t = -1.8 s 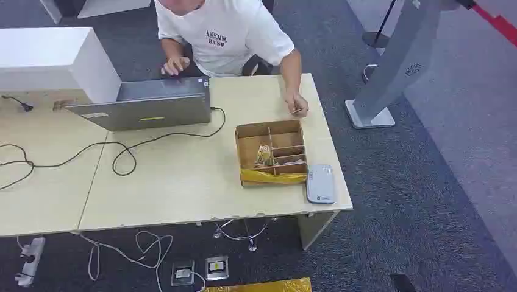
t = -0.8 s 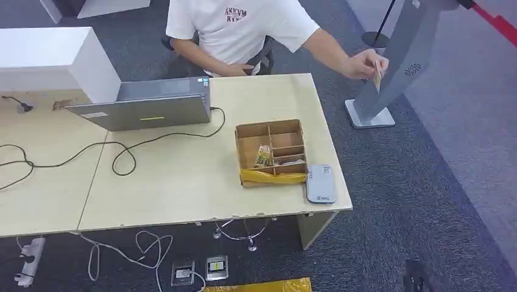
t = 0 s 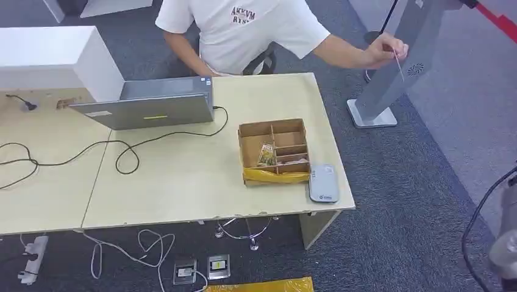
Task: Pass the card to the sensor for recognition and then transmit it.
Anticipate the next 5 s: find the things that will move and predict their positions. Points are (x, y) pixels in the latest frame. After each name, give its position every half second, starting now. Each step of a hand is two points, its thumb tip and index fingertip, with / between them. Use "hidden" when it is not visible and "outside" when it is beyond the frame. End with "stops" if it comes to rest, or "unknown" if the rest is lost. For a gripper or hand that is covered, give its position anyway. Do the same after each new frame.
tan card: (399, 65) (388, 29) (366, 44) (342, 60) (340, 53) (340, 50) (342, 76) (346, 104) (352, 121) (353, 136) (349, 151)
robot hand: outside outside (380, 24)/(378, 0) (363, 45)/(355, 9) (351, 49)/(350, 27) (346, 50)/(349, 36) (347, 77)/(349, 65) (352, 106)/(352, 94) (356, 124)/(356, 112) (357, 139)/(358, 127) (353, 153)/(356, 142)
human hand on the left: (225, 75)/(221, 81) (219, 76)/(216, 83) (219, 77)/(216, 83) (219, 77)/(216, 83) (219, 77)/(216, 83) (220, 76)/(216, 83) (214, 76)/(210, 84) (209, 76)/(205, 84) (208, 76)/(202, 83) (202, 74)/(197, 81) (186, 59)/(180, 63)
human hand on the right: (393, 56)/(402, 53) (376, 27)/(385, 21) (358, 43)/(368, 31) (337, 57)/(348, 45) (331, 55)/(341, 41) (295, 74)/(301, 74) (258, 93)/(263, 101) (248, 97)/(254, 104) (248, 98)/(254, 104) (250, 96)/(256, 101) (254, 87)/(262, 97)

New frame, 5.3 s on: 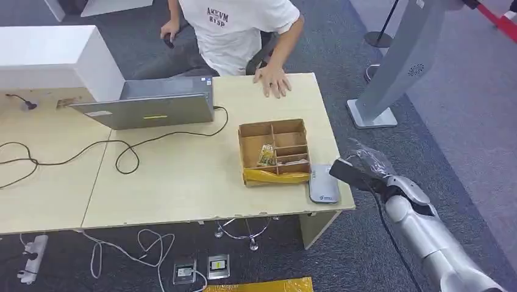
tan card: (346, 161) (341, 176) (338, 183) (345, 172) (354, 132) (342, 78) (303, 72) (265, 95) (235, 112) (236, 105) (233, 88)
cardboard box with dividers: (275, 152) (272, 151) (271, 151) (271, 151) (271, 151) (271, 151) (270, 152) (270, 154) (269, 156) (269, 161) (268, 164)
thin pale card: (292, 156) (288, 156) (287, 156) (287, 156) (287, 156) (287, 156) (287, 156) (287, 158) (287, 160) (287, 164) (287, 167)
robot hand: (350, 163)/(353, 153) (345, 177)/(347, 167) (342, 185)/(344, 175) (348, 175)/(351, 165) (357, 136)/(359, 124) (344, 83)/(344, 68) (314, 74)/(313, 53) (296, 90)/(301, 56) (284, 110)/(293, 63) (294, 141)/(301, 92) (300, 166)/(306, 118)
human hand on the left: (172, 40)/(163, 39) (168, 44)/(157, 46) (167, 46)/(155, 50) (170, 48)/(158, 52) (172, 49)/(159, 53) (173, 49)/(161, 54) (174, 49)/(162, 54) (174, 49)/(162, 54) (174, 49)/(161, 53) (173, 50)/(161, 54) (178, 48)/(169, 55)
human hand on the right: (254, 81)/(267, 96) (253, 81)/(266, 95) (253, 81)/(266, 95) (269, 74)/(279, 85) (305, 74)/(313, 82) (323, 78)/(335, 79) (298, 75)/(307, 74) (269, 96)/(272, 100) (245, 111)/(243, 120) (245, 103)/(243, 113) (240, 85)/(238, 95)

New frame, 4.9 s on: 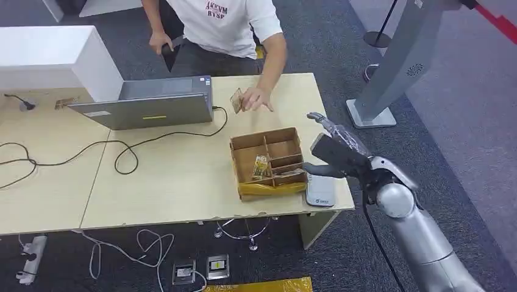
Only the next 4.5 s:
tan card: (237, 100) (217, 40) (169, 47) (165, 49) (162, 51) (163, 51) (165, 47) (162, 44) (168, 66) (174, 75)
thin pale card: (287, 167) (287, 167) (287, 167) (287, 167) (287, 167) (287, 167) (288, 168) (291, 171) (296, 158) (317, 95)
robot hand: (301, 166)/(308, 115) (296, 168)/(300, 129) (294, 172)/(301, 130) (290, 175)/(294, 136) (287, 177)/(288, 142) (285, 179)/(283, 145) (287, 178)/(287, 151) (291, 177)/(293, 164) (296, 164)/(302, 150) (320, 101)/(325, 84)
human hand on the left: (172, 50)/(160, 54) (200, 40)/(203, 59) (174, 45)/(168, 56) (171, 45)/(164, 54) (167, 46)/(160, 53) (167, 45)/(160, 52) (167, 41)/(161, 48) (165, 37)/(157, 44) (172, 60)/(163, 70) (178, 69)/(170, 77)
human hand on the right: (245, 97)/(242, 107) (222, 37)/(221, 45) (261, 37)/(274, 44) (262, 41)/(272, 48) (264, 45)/(270, 52) (264, 47)/(268, 55) (260, 44)/(264, 53) (252, 40)/(251, 54) (260, 77)/(259, 86) (278, 66)/(281, 82)

